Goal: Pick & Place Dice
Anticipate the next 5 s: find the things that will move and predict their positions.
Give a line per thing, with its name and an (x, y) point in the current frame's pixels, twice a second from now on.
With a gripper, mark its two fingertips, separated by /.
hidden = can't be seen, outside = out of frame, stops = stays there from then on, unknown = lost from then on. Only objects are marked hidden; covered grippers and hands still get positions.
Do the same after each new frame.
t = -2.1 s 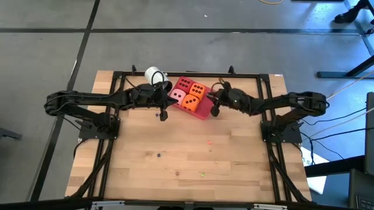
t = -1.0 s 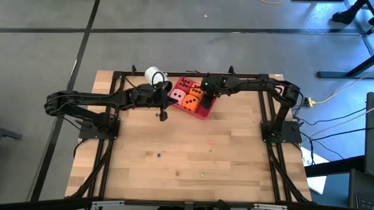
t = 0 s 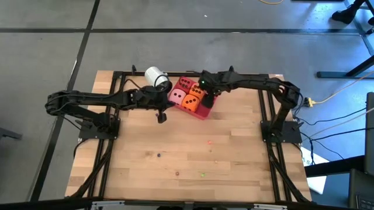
robot's left gripper: (175, 103)/(175, 103) (169, 101)/(169, 102) (158, 101)/(159, 104) (156, 108)/(158, 112) (157, 110)/(159, 114) (159, 113)/(160, 117) (166, 111)/(168, 115) (165, 110)/(168, 114) (165, 111)/(168, 113) (167, 112)/(168, 113) (186, 116)/(187, 117)
robot's right gripper: (207, 97)/(210, 91) (214, 101)/(218, 95) (210, 97)/(213, 90) stops

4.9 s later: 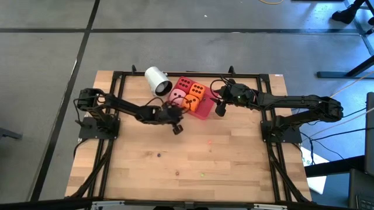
robot's left gripper: (182, 116)/(182, 117) (201, 110)/(201, 111) (203, 106)/(204, 108) (203, 107)/(203, 108) (203, 106)/(203, 109) (203, 106)/(203, 110) (203, 106)/(204, 110) (198, 108)/(198, 111) (190, 113)/(190, 115) (178, 113)/(178, 115) (176, 111)/(176, 113)
robot's right gripper: (210, 98)/(214, 92) (210, 98)/(213, 92) (211, 99)/(214, 92) (211, 99)/(214, 93) (211, 99)/(215, 93) (213, 101)/(216, 95) (210, 105)/(211, 103) (210, 108)/(211, 107) (208, 113)/(209, 110) (207, 127)/(207, 122) (209, 144)/(209, 140)

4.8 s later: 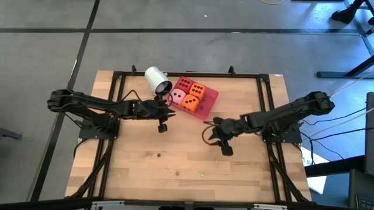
robot's right gripper: (210, 145)/(209, 140) (209, 146)/(209, 141) (210, 146)/(209, 138) (209, 146)/(209, 140) (209, 144)/(209, 141) (200, 135)/(200, 132) (198, 107)/(199, 104) (204, 102)/(204, 99) (207, 101)/(207, 97) (207, 98)/(207, 94) (198, 113)/(198, 108)

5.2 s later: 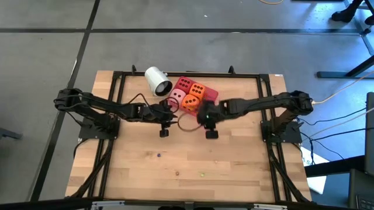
robot's left gripper: (178, 118)/(178, 122) (173, 132)/(172, 137) (161, 151)/(160, 156) (159, 154)/(158, 158) (159, 157)/(159, 161) (159, 157)/(159, 159) (177, 144)/(176, 146) (191, 120)/(191, 122) (203, 111)/(203, 113) (202, 106)/(202, 108) (201, 106)/(201, 111)
robot's right gripper: (202, 125)/(201, 120) (209, 140)/(208, 136) (206, 134)/(205, 130) (199, 128)/(197, 125) (196, 127)/(194, 123) (196, 127)/(194, 123) (199, 128)/(198, 124) (211, 132)/(211, 128) (210, 129)/(209, 125) stops

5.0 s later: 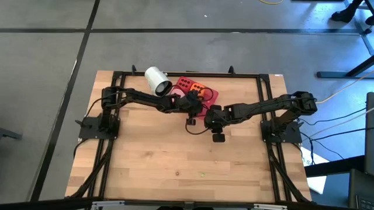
robot's left gripper: (202, 106)/(201, 111) (193, 111)/(193, 115) (178, 117)/(178, 121) (176, 122)/(176, 125) stops
robot's right gripper: (210, 129)/(209, 125) (209, 133)/(209, 129) (211, 144)/(210, 139) (206, 152)/(205, 147) (209, 159)/(209, 154) (216, 161)/(216, 154) (215, 165)/(215, 159) (215, 167)/(215, 160) (215, 165)/(215, 161) (209, 159)/(208, 155) (204, 120)/(203, 117)

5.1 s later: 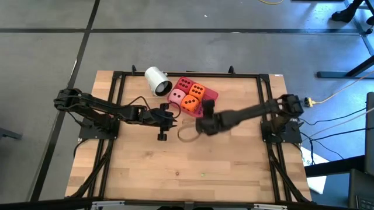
robot's left gripper: (177, 122)/(177, 125) (177, 122)/(177, 125) (177, 122)/(177, 125) (177, 122)/(177, 125) (177, 122)/(177, 125) (177, 122)/(177, 125) (179, 139)/(178, 143) (174, 169)/(172, 173) (179, 178)/(176, 183) (178, 173)/(176, 178) (178, 173)/(175, 178)
robot's right gripper: (204, 115)/(204, 112) (205, 107)/(205, 104) (205, 108)/(205, 105) (205, 108)/(205, 104) (202, 108)/(202, 102) (212, 122)/(212, 116) (220, 132)/(220, 125) (216, 140)/(216, 134) (210, 140)/(210, 134) stops

